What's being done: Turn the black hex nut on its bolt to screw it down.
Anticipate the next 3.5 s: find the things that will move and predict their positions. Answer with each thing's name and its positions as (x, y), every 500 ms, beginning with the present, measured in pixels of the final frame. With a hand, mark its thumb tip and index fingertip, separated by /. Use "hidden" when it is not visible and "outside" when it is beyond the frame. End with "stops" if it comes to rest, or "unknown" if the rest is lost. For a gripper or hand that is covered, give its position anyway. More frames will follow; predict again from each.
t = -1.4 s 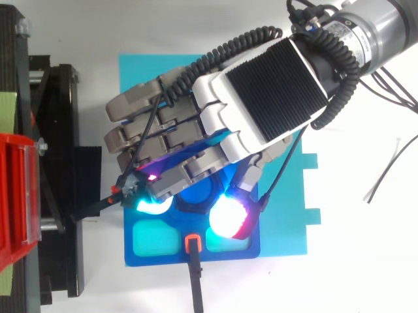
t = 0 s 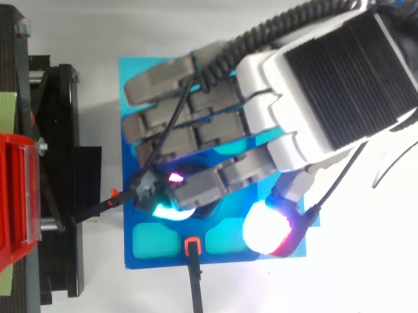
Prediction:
five-fingered robot hand: (264, 233)/(163, 209) (334, 222)/(237, 191) (404, 211)/(311, 173) (417, 146)/(318, 112) (417, 127)/(312, 93) (417, 122)/(304, 87) (417, 123)/(301, 89) (417, 121)/(299, 86)

